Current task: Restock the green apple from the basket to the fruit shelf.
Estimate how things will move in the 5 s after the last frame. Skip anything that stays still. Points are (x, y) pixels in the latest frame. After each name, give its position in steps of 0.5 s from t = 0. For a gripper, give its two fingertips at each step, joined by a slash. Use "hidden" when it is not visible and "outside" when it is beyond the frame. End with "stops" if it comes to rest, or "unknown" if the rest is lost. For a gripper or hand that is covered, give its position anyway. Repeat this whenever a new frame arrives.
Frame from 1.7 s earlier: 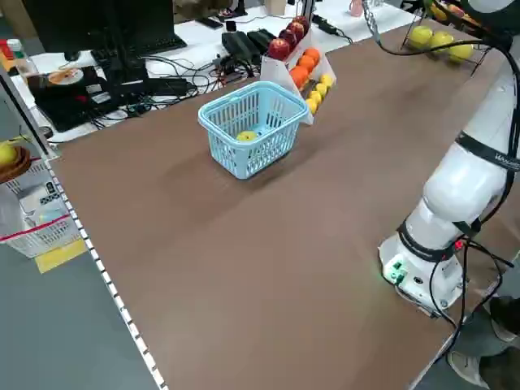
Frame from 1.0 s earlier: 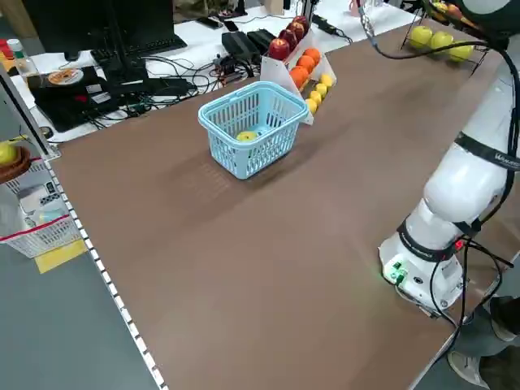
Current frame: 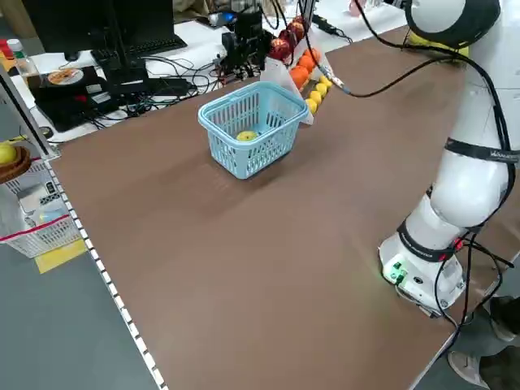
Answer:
green apple: (247, 141) (247, 141) (247, 141) (247, 141) (247, 141) (249, 131) (254, 106) (259, 82) (302, 58) (344, 34) (387, 11)
black robot gripper: (230, 75)/(260, 67) (233, 96)/(260, 87) (236, 118)/(261, 108) (239, 139)/(261, 128) (239, 143)/(258, 133) (241, 135)/(259, 126) (245, 110)/(264, 100) (249, 85)/(270, 75) (292, 62)/(311, 53) (336, 40)/(353, 31) (379, 18)/(395, 10)

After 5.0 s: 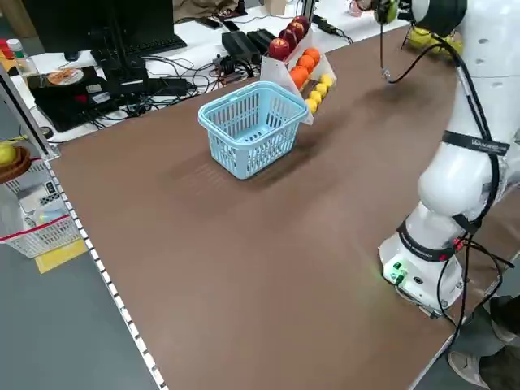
green apple: (387, 11) (404, 19) (415, 26) (417, 30) (417, 27) (418, 27) (419, 30) (420, 34) stops
black robot gripper: (379, 18)/(395, 10) (396, 24)/(412, 17) (406, 31)/(424, 23) (407, 35)/(427, 27) outside outside outside outside outside outside outside

